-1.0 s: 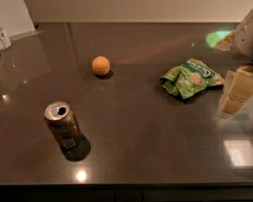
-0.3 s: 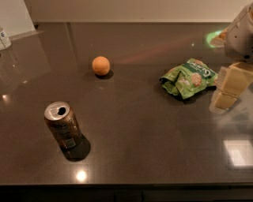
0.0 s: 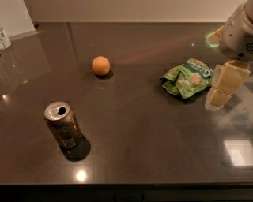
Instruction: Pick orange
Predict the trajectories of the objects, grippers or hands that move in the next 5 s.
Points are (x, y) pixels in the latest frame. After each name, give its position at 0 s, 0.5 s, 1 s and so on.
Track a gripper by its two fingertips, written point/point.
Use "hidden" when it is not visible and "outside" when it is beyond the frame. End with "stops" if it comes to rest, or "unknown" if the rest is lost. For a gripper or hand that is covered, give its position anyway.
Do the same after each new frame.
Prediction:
robot gripper: (211, 108)/(207, 41) (200, 104)/(198, 41) (172, 93)/(178, 40) (160, 88)/(168, 42) (142, 85)/(152, 44) (122, 82)/(134, 46) (111, 81)/(123, 48) (104, 81)/(116, 49) (98, 82)/(110, 50) (96, 77)/(106, 56) (96, 73)/(103, 59)

